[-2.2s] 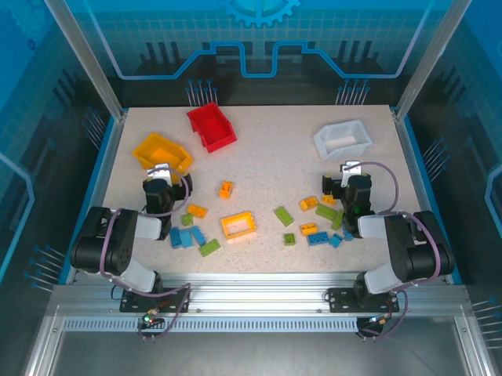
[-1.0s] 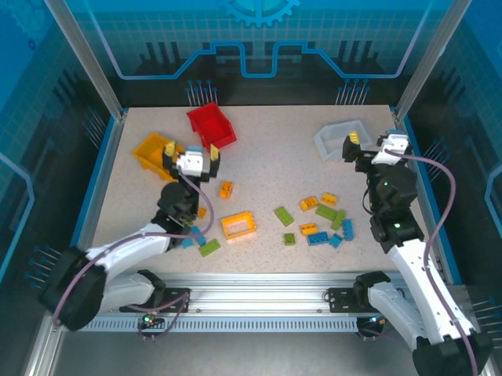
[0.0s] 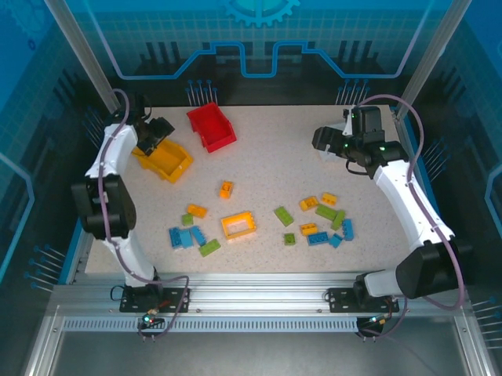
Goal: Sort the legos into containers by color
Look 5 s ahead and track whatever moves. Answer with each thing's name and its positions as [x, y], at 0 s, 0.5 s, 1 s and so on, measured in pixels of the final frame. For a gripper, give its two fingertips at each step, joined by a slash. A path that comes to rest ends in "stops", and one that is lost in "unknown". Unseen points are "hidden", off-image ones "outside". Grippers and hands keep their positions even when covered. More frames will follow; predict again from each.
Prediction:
yellow plastic bin: [162, 157] [168, 153] [173, 149] [179, 144] [183, 139] [198, 141] [213, 144] [221, 146] stops
red plastic bin: [212, 127] [212, 127] [212, 127] [212, 127] [216, 129] [232, 135] [252, 140] [273, 140] [269, 141] stops
white plastic bin: [343, 140] [343, 140] [343, 140] [343, 140] [343, 140] [343, 140] [338, 141] [317, 147] [308, 148] [301, 150] [301, 150]
robot's left gripper: [155, 147]/[169, 133] [165, 145]/[176, 135] [178, 137]/[191, 127] [186, 130]/[199, 122] [195, 133]/[203, 130] [209, 138]/[215, 137] [228, 140]/[233, 139] [233, 144]/[239, 143] [230, 141]/[240, 138] [237, 132]/[247, 129] [248, 126]/[258, 124]
robot's right gripper: [318, 138]/[343, 145] [314, 142]/[336, 148] [311, 143]/[333, 150] [311, 148]/[332, 154] [313, 143]/[334, 149] [345, 144]/[360, 157] [342, 143]/[353, 152] [320, 151]/[325, 152] [313, 141]/[318, 141] [309, 140]/[321, 141] [290, 129]/[306, 130]

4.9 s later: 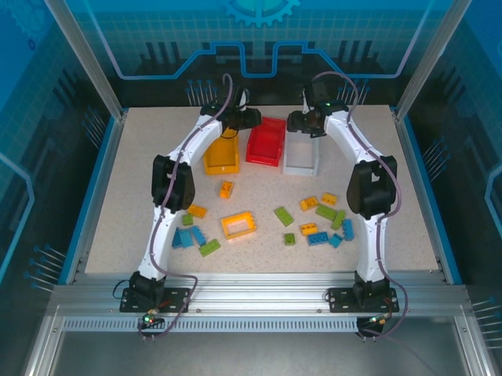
red plastic bin: [266, 141] [266, 141] [263, 152] stops
blue lego brick: [175, 237] [175, 237] [175, 237] [175, 237] [175, 237] [175, 237] [175, 237] [175, 237] [175, 237] [175, 237] [180, 228]
robot's left gripper: [247, 123]/[258, 121] [251, 134]/[254, 134] [247, 145]/[249, 145] [242, 148]/[251, 146] [226, 131]/[232, 129] [220, 156]/[223, 155] [230, 165]/[233, 163] [190, 166]/[207, 160] [164, 238]/[184, 227] [162, 233]/[180, 221] [169, 241]/[182, 233]
robot's right gripper: [292, 127]/[308, 128] [291, 139]/[306, 141] [305, 144]/[321, 147] [308, 155]/[325, 157] [301, 155]/[318, 157] [298, 157]/[315, 158] [295, 164]/[312, 165] [273, 186]/[289, 181] [252, 223]/[266, 211] [249, 226]/[263, 214] [240, 228]/[254, 216]

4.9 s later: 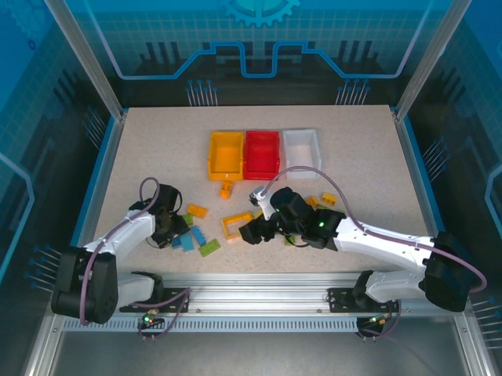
blue lego brick: [175, 237] [193, 202] [211, 167] [224, 163] [224, 164] [224, 164] [224, 164] [224, 164] [224, 164] [224, 164] hidden
orange lego window frame: [238, 225] [238, 225] [238, 225] [238, 225] [238, 225] [238, 224] [242, 220] [243, 221] [243, 222] [253, 189] [291, 155]
robot's left gripper: [168, 240]/[182, 231] [169, 236]/[176, 231] [205, 166]/[213, 163] [219, 158]/[230, 157] [216, 152]/[230, 150] [203, 200]/[217, 197] [199, 204]/[213, 200] [184, 215]/[198, 209] [181, 224]/[194, 217] [190, 217]/[203, 210] [246, 174]/[259, 170]
robot's right gripper: [241, 228]/[255, 216] [239, 227]/[253, 215] [262, 181]/[278, 178] [266, 168]/[282, 167] [256, 197]/[268, 193] [243, 217]/[250, 215] [246, 216]/[254, 213] [236, 230]/[242, 218] [239, 233]/[241, 225] [241, 212]/[241, 212] [292, 137]/[292, 137]

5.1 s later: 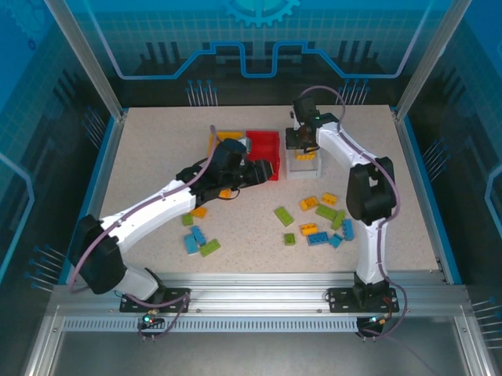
orange lego window frame: [304, 146] [301, 157] stops
long green lego brick: [284, 216] [284, 216] [284, 216] [284, 216] [284, 216] [280, 211] hidden [263, 160] hidden [264, 163] [264, 163]
robot's left gripper: [256, 174]/[269, 170] [265, 182]/[278, 179] [267, 202]/[283, 197] [275, 221]/[292, 211] [278, 223]/[289, 216] [273, 204]/[280, 201] [261, 150]/[268, 149] [257, 160]/[269, 159] [261, 162]/[276, 161] [283, 206]/[298, 208] [284, 211]/[299, 212]
robot's right gripper: [293, 143]/[294, 143] [293, 149]/[298, 149] [294, 140]/[306, 140] [309, 186]/[325, 184] [310, 198]/[326, 196] [306, 193]/[321, 191] [293, 173]/[306, 173] [312, 176]/[327, 181] [323, 187]/[341, 191] [326, 198]/[344, 197] [327, 197]/[340, 196]

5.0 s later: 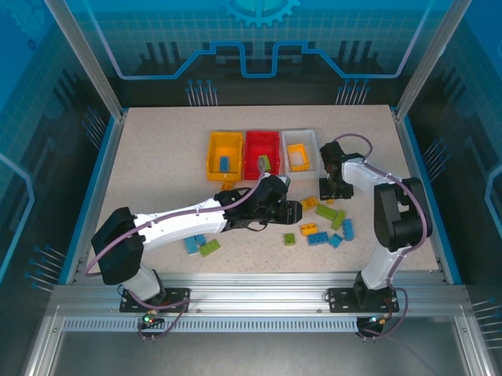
light blue lego brick: [191, 244] [191, 244] [191, 244] [191, 244] [191, 244] [191, 244] [191, 245] [189, 246] [199, 219] [217, 175] [229, 150]
small orange lego brick: [329, 199] [330, 196] hidden [298, 156] [298, 158] [298, 158] [298, 158] [298, 158] hidden hidden hidden
robot's left gripper: [284, 211]/[299, 212] [282, 208]/[297, 209] [264, 163]/[279, 159] [246, 169]/[261, 165] [202, 209]/[219, 203] [175, 236]/[194, 229] [179, 243]/[195, 237] [179, 246]/[190, 242] [182, 217]/[191, 214] [214, 153]/[222, 151] [225, 150]/[232, 149]
robot's right gripper: [327, 197]/[340, 196] [329, 192]/[334, 192] [302, 152]/[306, 152] [293, 151]/[304, 150] [280, 157]/[295, 154] [244, 224]/[255, 216] [233, 231]/[243, 222] [229, 233]/[239, 224] [237, 213]/[247, 204] [252, 161]/[264, 159] [251, 157]/[263, 156]

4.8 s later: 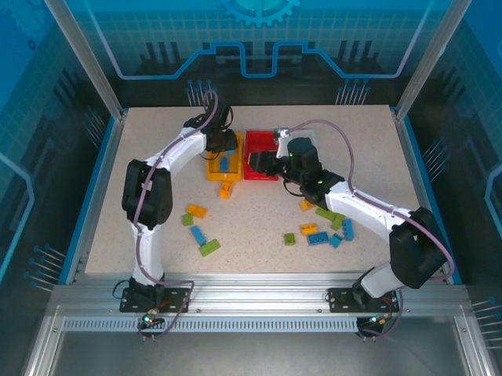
square green lego brick: [289, 239] [289, 239] [289, 239] [289, 239] hidden hidden hidden [255, 164] stops
robot's left gripper: [224, 146]/[231, 144] [223, 150]/[235, 148] [219, 149]/[232, 145] [235, 230]/[249, 229] [228, 232]/[241, 230] [224, 217]/[239, 214] [230, 178]/[245, 174] [230, 180]/[245, 176] [208, 188]/[223, 183] [192, 205]/[206, 196] [187, 223]/[199, 211]
robot's right gripper: [251, 155]/[263, 154] [252, 160]/[265, 160] [295, 176]/[310, 178] [284, 235]/[301, 234] [286, 241]/[298, 241] [278, 211]/[285, 211] [257, 162]/[263, 162] [254, 162]/[267, 162] [262, 177]/[275, 174] [257, 222]/[271, 213] [239, 233]/[252, 222]

